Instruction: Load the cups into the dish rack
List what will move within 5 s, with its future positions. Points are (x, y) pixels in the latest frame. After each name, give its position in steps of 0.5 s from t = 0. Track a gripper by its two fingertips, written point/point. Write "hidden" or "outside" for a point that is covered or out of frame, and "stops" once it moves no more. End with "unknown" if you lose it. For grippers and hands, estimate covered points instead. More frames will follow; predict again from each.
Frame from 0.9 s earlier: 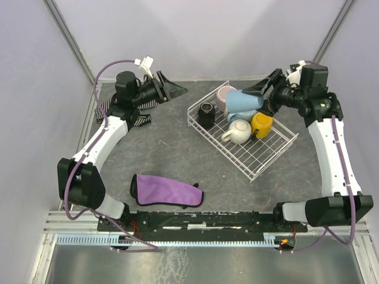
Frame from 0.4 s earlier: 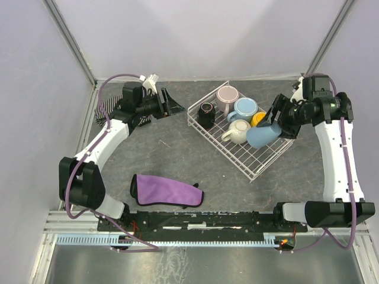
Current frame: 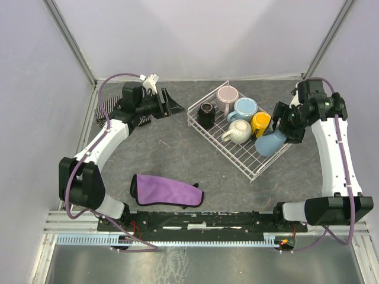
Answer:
plain blue tumbler cup: (270, 143) (269, 143) (264, 145) (260, 148) (256, 150) (256, 150) (256, 150) (256, 150) (256, 150) (256, 150) (255, 147)
robot's left gripper: (176, 112)/(184, 110) (175, 113)/(184, 111) (174, 115)/(183, 113) (173, 115)/(182, 113) (172, 116)/(181, 114) (172, 117)/(181, 115) (171, 116)/(180, 114) (153, 106)/(169, 102) (127, 124)/(146, 124) (122, 147)/(140, 146) (119, 135)/(137, 132)
robot's right gripper: (265, 134)/(281, 141) (263, 134)/(279, 140) (258, 137)/(274, 141) (254, 143)/(270, 146) (250, 143)/(265, 146) (250, 143)/(266, 145) (249, 139)/(270, 142) (287, 108)/(308, 117) (296, 103)/(317, 114) (292, 112)/(312, 122) (274, 129)/(292, 135)

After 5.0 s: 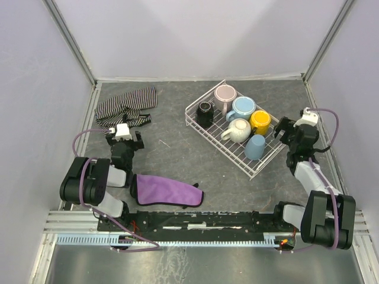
plain blue tumbler cup: (255, 147) (253, 146) (253, 146) (253, 146) (253, 146) (250, 141) (243, 133) (232, 125) stops
white wire dish rack: (239, 128) (238, 127) (238, 127) (238, 127) (238, 127) (234, 124) (225, 118) (212, 111) stops
black mug: (204, 114) (203, 113) (203, 113) (203, 113) (203, 113) (199, 111) (191, 107) (179, 103) stops
pink mug: (225, 97) (223, 96) (223, 96) (223, 96) (223, 96) (218, 94) (208, 90) (195, 85) stops
light blue mug with handle: (242, 108) (240, 107) (240, 107) (240, 107) (240, 107) (236, 104) (226, 98) (213, 93) stops
cream round mug: (237, 130) (236, 130) (236, 130) (236, 130) (236, 130) (232, 126) (225, 120) (213, 114) stops
yellow mug: (259, 122) (258, 121) (258, 121) (258, 121) (258, 121) (253, 117) (244, 110) (232, 103) stops
robot's right gripper: (275, 128)/(293, 133) (273, 122)/(293, 124) (286, 105)/(307, 112) (308, 136)/(315, 157) (301, 151)/(293, 170) (287, 143)/(278, 161) (271, 131)/(264, 148) (258, 122)/(253, 140) (278, 115)/(280, 134) (275, 118)/(294, 126) (264, 133)/(283, 135)

